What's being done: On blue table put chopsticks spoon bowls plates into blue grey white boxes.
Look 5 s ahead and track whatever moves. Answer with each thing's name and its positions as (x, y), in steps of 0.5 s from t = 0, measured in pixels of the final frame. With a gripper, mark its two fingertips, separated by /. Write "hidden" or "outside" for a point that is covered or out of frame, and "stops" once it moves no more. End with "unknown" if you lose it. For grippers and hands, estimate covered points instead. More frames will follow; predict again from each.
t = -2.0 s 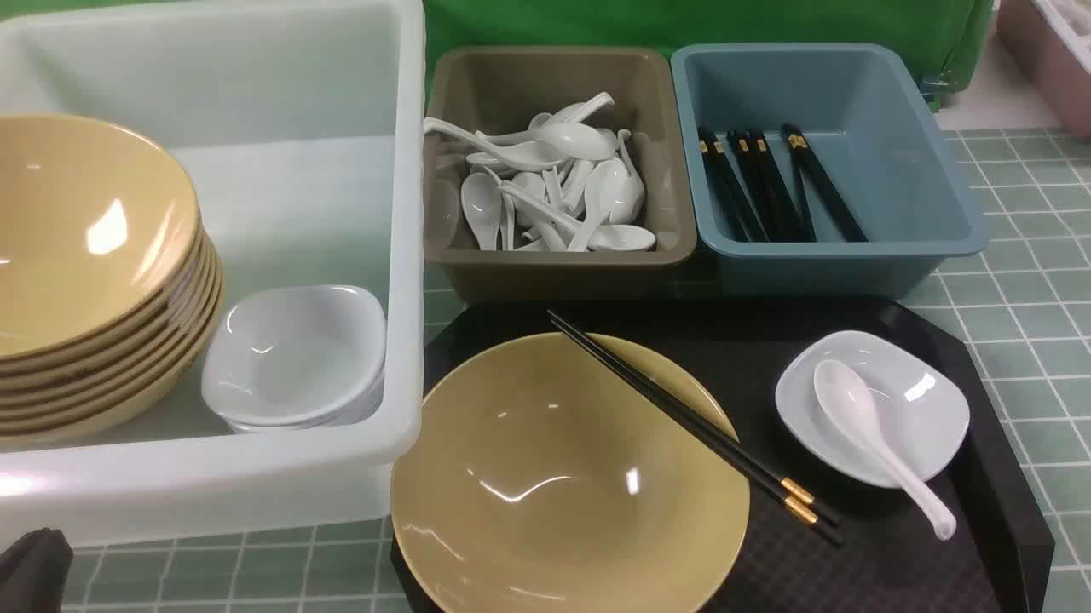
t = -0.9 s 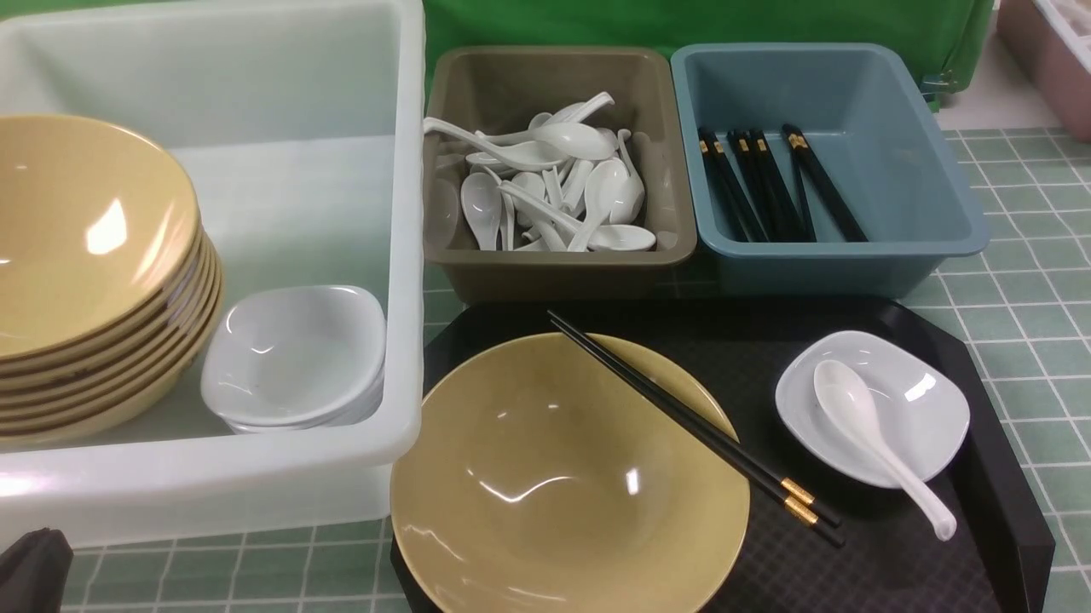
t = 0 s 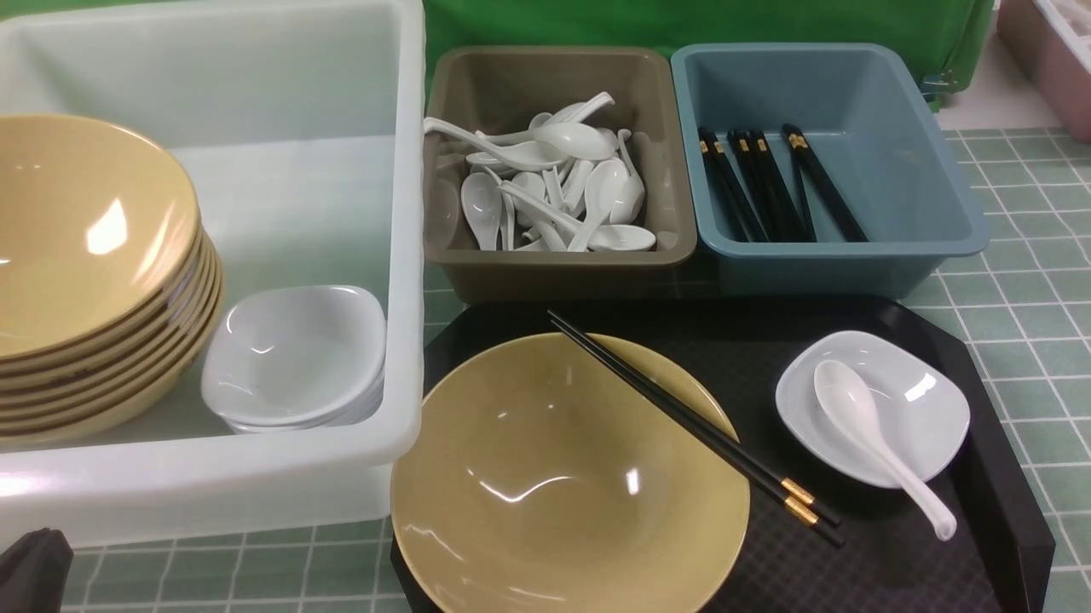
pair of black chopsticks: (697, 427) (697, 427) (697, 427) (697, 427) (697, 427) (697, 427) (697, 427) (703, 378) (710, 315) (725, 243) (770, 131)
robot's left gripper: (48, 553)/(50, 552) (65, 542)/(67, 541) (116, 507)/(116, 506) (36, 342)/(38, 341) (209, 365)/(211, 366) (303, 399)/(304, 400) (303, 397)/(305, 398) (304, 395)/(306, 397) (304, 395)/(306, 397) (434, 222)/(435, 223) (540, 87)/(542, 88)
robot's right gripper: outside outside outside outside (1089, 383)/outside (766, 357)/(773, 345) (627, 415)/(661, 351) (643, 424)/(674, 368) (649, 398)/(659, 381) (680, 170)/(695, 156) (759, 2)/outside

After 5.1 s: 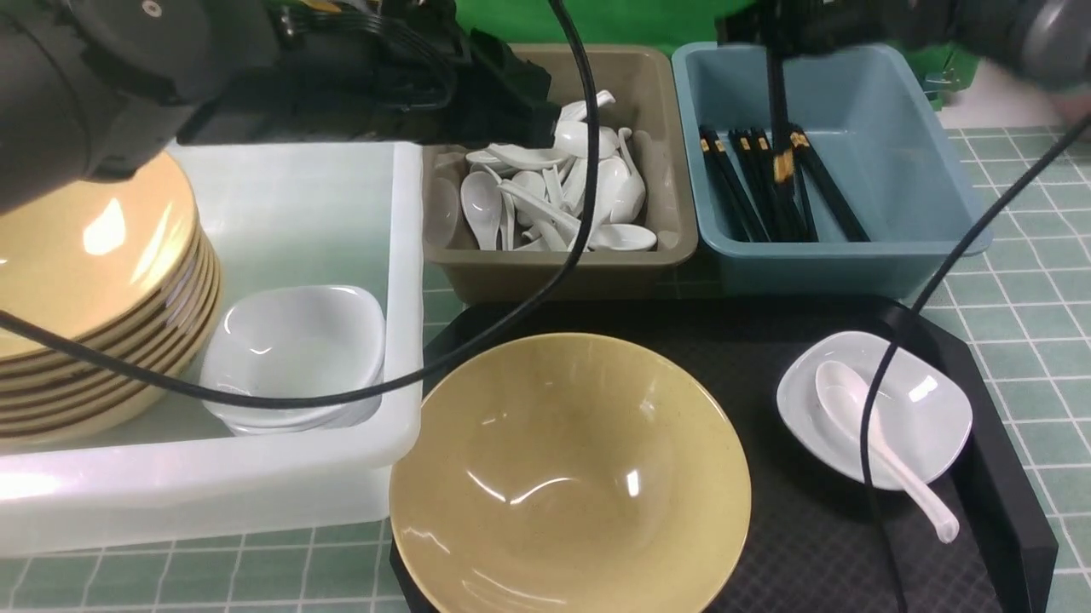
pair of black chopsticks: (779, 109) (772, 171) (772, 191) stops
white soup spoon: (876, 439) (876, 439) (876, 439) (876, 439) (876, 439) (813, 326) (735, 185) (666, 82) (638, 133) (609, 184) (602, 198)
robot's left gripper: (541, 88)/(543, 88) (558, 132)/(560, 133) (513, 47)/(515, 48) (512, 259)/(514, 261) (525, 273)/(526, 275) (531, 281)/(532, 283) (354, 182)/(356, 183) (378, 148)/(379, 149) (394, 173)/(396, 174) (467, 178)/(469, 180) (504, 324)/(537, 359)
robot's right gripper: (754, 45)/(771, 42) (750, 134)/(775, 130) (833, 52)/(896, 32) (911, 359)/(973, 330) (850, 436)/(905, 413) (841, 450)/(879, 433) (833, 310)/(874, 291) (587, 69)/(626, 52) (549, 152)/(594, 133) (619, 17)/(646, 1) (837, 239)/(845, 231)

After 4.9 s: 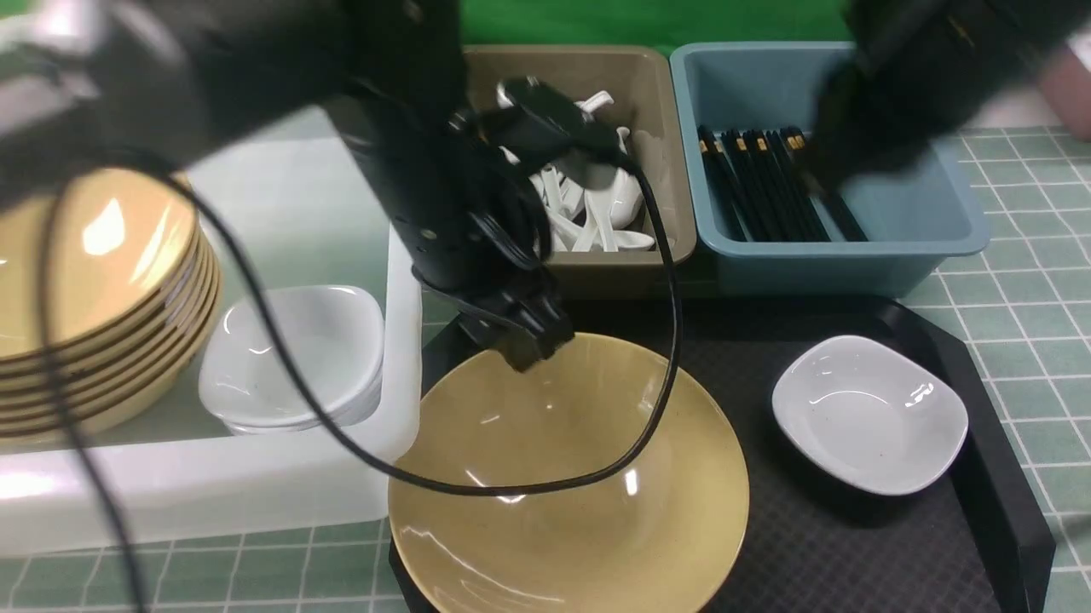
large yellow bowl: (569, 480) (569, 482) (646, 486) (623, 306) (356, 215) (31, 153) (26, 214) (20, 223) stops
robot's left gripper: (503, 329)/(527, 354) (523, 325)/(565, 370) (552, 407)/(558, 412) (528, 237)/(530, 238) outside outside outside outside (473, 205)/(557, 221) (739, 346)/(813, 383) (787, 385)/(841, 414)
robot's right gripper: (810, 189)/(817, 182) (865, 288)/(872, 279) (854, 273)/(861, 265) (711, 145)/(715, 136) (330, 114)/(335, 104) (250, 146)/(254, 137) (271, 160)/(275, 151) (445, 149)/(448, 141) (888, 206)/(893, 199) outside outside

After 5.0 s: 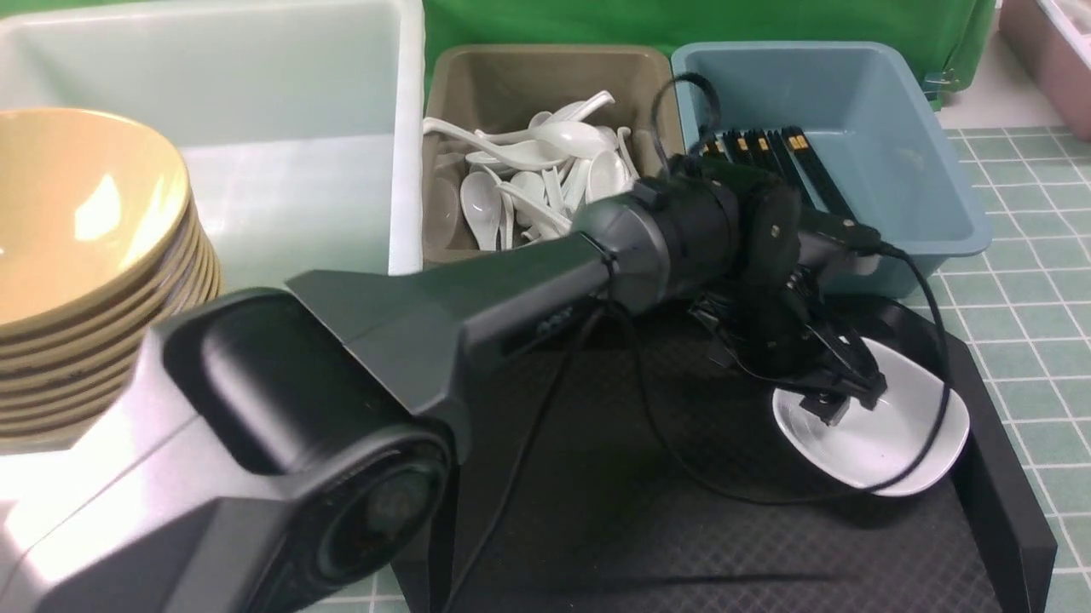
small white dish: (871, 415) (835, 421) (630, 387) (425, 354) (264, 329) (278, 340) (292, 351) stops
robot's left gripper: (787, 385)/(841, 414) (800, 357)/(803, 358) (484, 85)/(487, 86) (190, 227)/(193, 227) (216, 300)/(218, 301) (214, 317)/(261, 325) (121, 264)/(212, 280) outside outside (8, 463)/(8, 463) (8, 464)/(8, 464)
robot's right gripper: outside outside (859, 237)/(863, 229) (507, 294)/(511, 284) (485, 287)/(488, 278) (487, 289)/(490, 279) (533, 266)/(536, 256) (694, 298)/(698, 287) (860, 303)/(866, 290) (854, 366)/(861, 349) (958, 358)/(962, 351)

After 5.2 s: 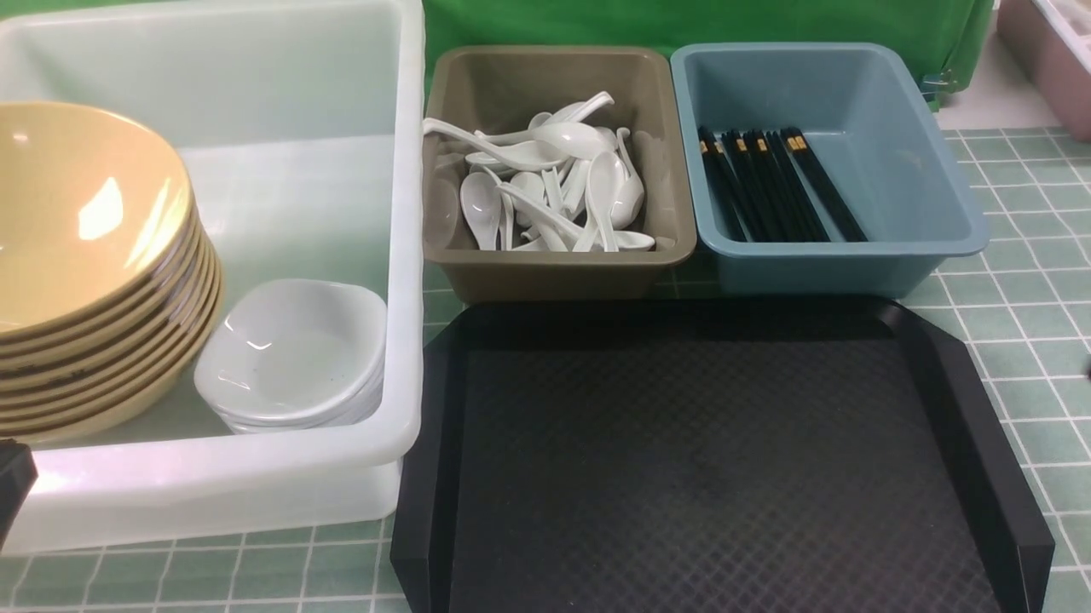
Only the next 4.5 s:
robot's left gripper: (8, 464)/(8, 464) (8, 464)/(8, 464) (8, 464)/(8, 464) (8, 464)/(8, 464) (22, 463)/(22, 463) (55, 541)/(55, 541) (61, 551)/(61, 551) stops

